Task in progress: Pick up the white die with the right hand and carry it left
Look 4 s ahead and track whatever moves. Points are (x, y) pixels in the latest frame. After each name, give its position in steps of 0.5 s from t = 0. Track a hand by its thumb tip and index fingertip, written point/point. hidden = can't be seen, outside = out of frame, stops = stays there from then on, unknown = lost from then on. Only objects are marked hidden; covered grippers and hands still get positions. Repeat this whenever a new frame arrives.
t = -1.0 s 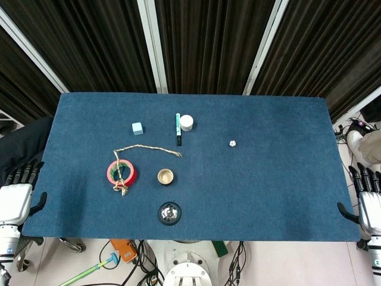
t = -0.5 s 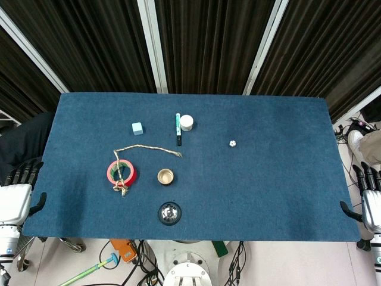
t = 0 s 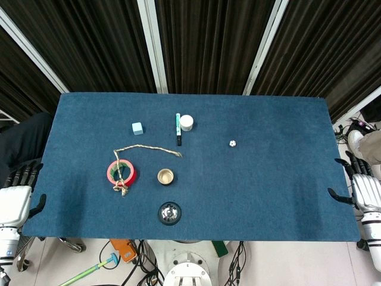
white die: (233, 144) (233, 144) (233, 144) (233, 144) (233, 144) (233, 144) (232, 143) (224, 138) (212, 133)
right robot hand: (329, 189)/(335, 160) (281, 159)/(280, 140) (257, 148)/(258, 133) (239, 148)/(240, 138) (234, 147)/(235, 141) (232, 147)/(234, 141) (231, 146)/(232, 141) (222, 141)/(223, 136) (211, 136)/(211, 130)

